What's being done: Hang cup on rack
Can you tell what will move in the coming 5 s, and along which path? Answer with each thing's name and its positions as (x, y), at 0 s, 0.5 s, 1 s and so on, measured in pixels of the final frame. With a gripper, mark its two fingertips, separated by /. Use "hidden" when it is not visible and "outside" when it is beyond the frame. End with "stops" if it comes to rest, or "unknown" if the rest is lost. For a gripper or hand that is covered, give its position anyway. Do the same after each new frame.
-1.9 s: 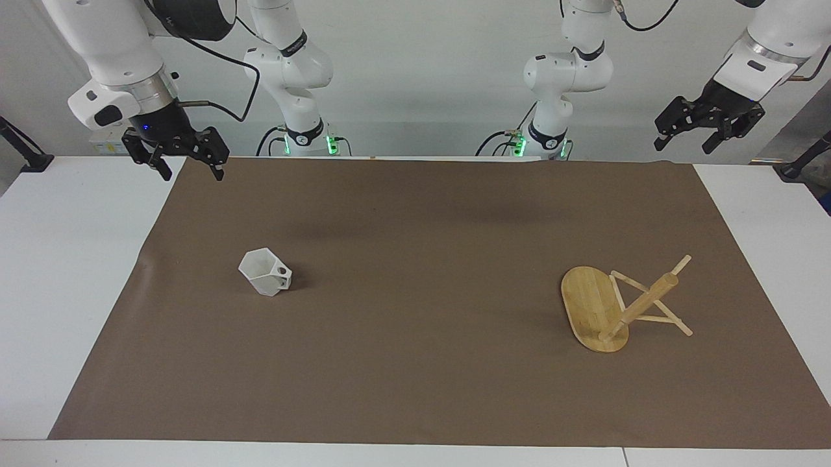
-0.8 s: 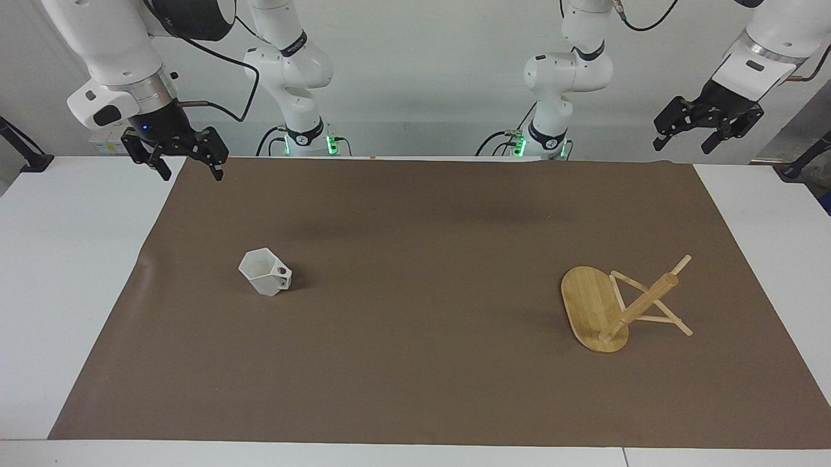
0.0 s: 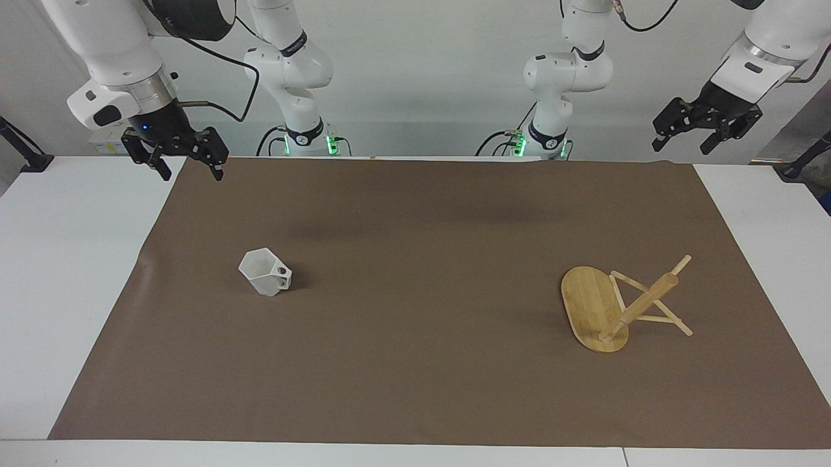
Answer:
white hexagonal cup: (265, 271) (265, 271) (265, 271) (265, 271) (265, 271) (265, 271) (265, 271) (265, 271) (267, 269) (269, 257) (313, 214)
robot's left gripper: (659, 147)/(704, 149) (659, 147)/(704, 149) (659, 147)/(704, 149) (657, 146)/(702, 149) (653, 146)/(698, 149) (650, 146)/(696, 149) (650, 146)/(695, 149) (647, 146)/(692, 149) (645, 149)/(690, 152) (644, 150)/(689, 154) (639, 154)/(684, 158)
robot's right gripper: (170, 178)/(218, 178) (168, 186)/(217, 186) (185, 217)/(231, 216) (202, 253)/(244, 251) (215, 274)/(255, 272) (222, 274)/(260, 272) (231, 276)/(253, 275) (244, 276)/(247, 276) (243, 276)/(246, 276) (242, 262)/(245, 261) (284, 222)/(287, 221)

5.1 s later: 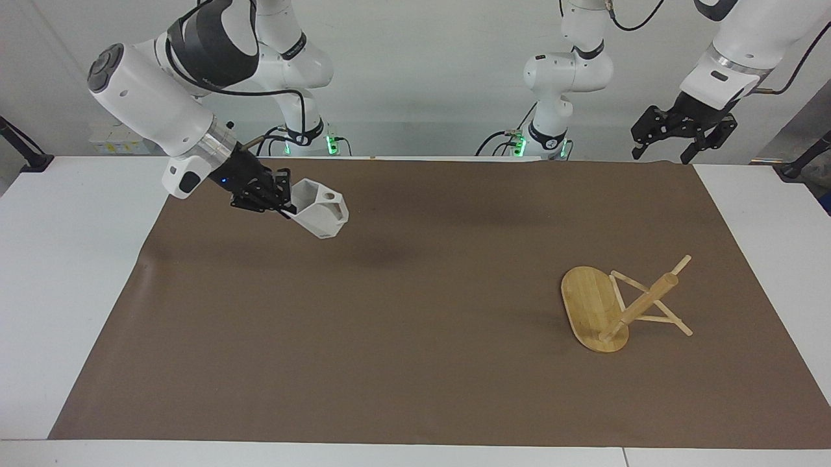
white hexagonal cup: (318, 209) (405, 159) (465, 150) (512, 164) (522, 168) (522, 161) (522, 157) (522, 157) (522, 156) (524, 154) (529, 154)
robot's left gripper: (638, 155)/(684, 159) (617, 162)/(659, 167) (586, 166)/(606, 157) (566, 167)/(566, 143) (569, 187)/(557, 156) (559, 219)/(550, 180) (544, 197)/(542, 157) (537, 193)/(533, 153) (533, 187)/(530, 158) (535, 184)/(532, 156) (544, 187)/(539, 158)
robot's right gripper: (291, 216)/(294, 215) (377, 174)/(380, 172) (443, 159)/(445, 156) (487, 176)/(489, 174) (491, 177)/(493, 175) (493, 169)/(495, 167) (493, 168)/(495, 166) (493, 168)/(495, 166) (493, 167)/(495, 165) (494, 164)/(496, 162) (488, 169)/(500, 159)

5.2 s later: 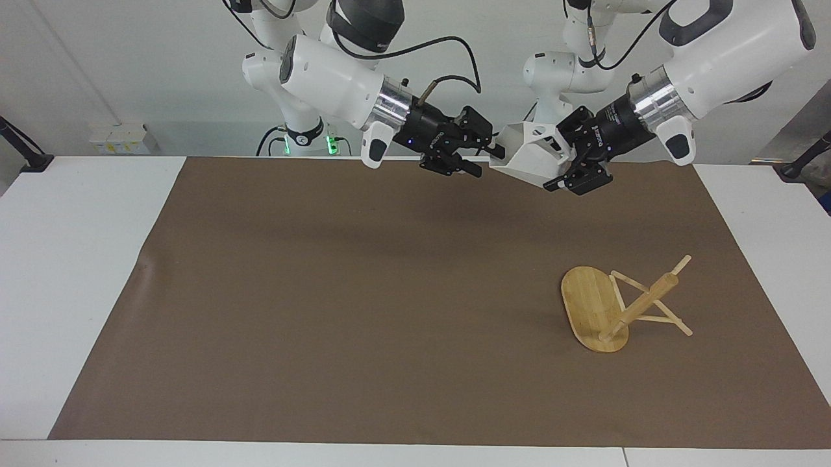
white hexagonal cup: (532, 156) (539, 170) (560, 203) (591, 240) (600, 258) (601, 269) (604, 279) (606, 287) (611, 292) (612, 293) (619, 305)
robot's left gripper: (547, 188)/(541, 159) (557, 204)/(547, 175) (585, 232)/(564, 204) (611, 252)/(583, 229) (611, 262)/(583, 242) (610, 268)/(582, 251) (610, 276)/(582, 261) (612, 286)/(584, 272) (615, 289)/(586, 277) (619, 287)/(589, 274) (632, 269)/(593, 245)
robot's right gripper: (481, 172)/(503, 153) (468, 176)/(501, 149) (429, 195)/(468, 170) (317, 210)/(365, 196) (204, 204)/(256, 198) (189, 196)/(237, 195) (171, 191)/(219, 193) (175, 175)/(225, 176) (172, 173)/(222, 174) (170, 172)/(220, 173) (163, 172)/(211, 172)

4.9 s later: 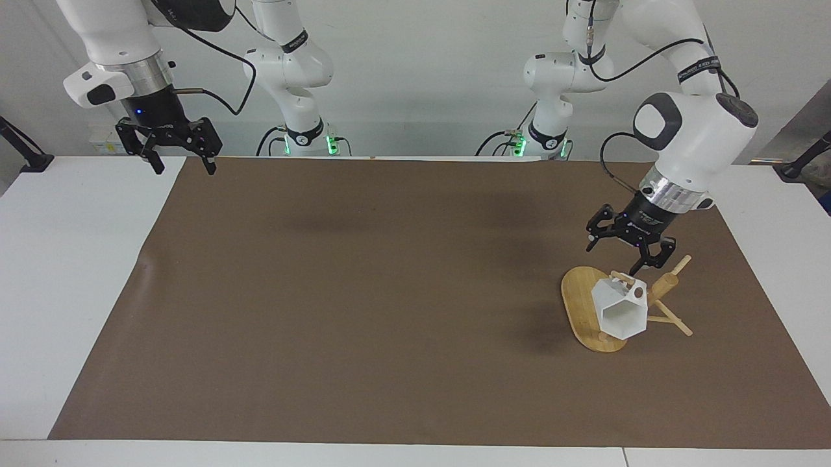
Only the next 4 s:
robot's left gripper: (631, 273)/(590, 252) (625, 242)/(597, 210) (601, 213)/(607, 186) (600, 195)/(633, 185) (614, 171)/(660, 173) stops

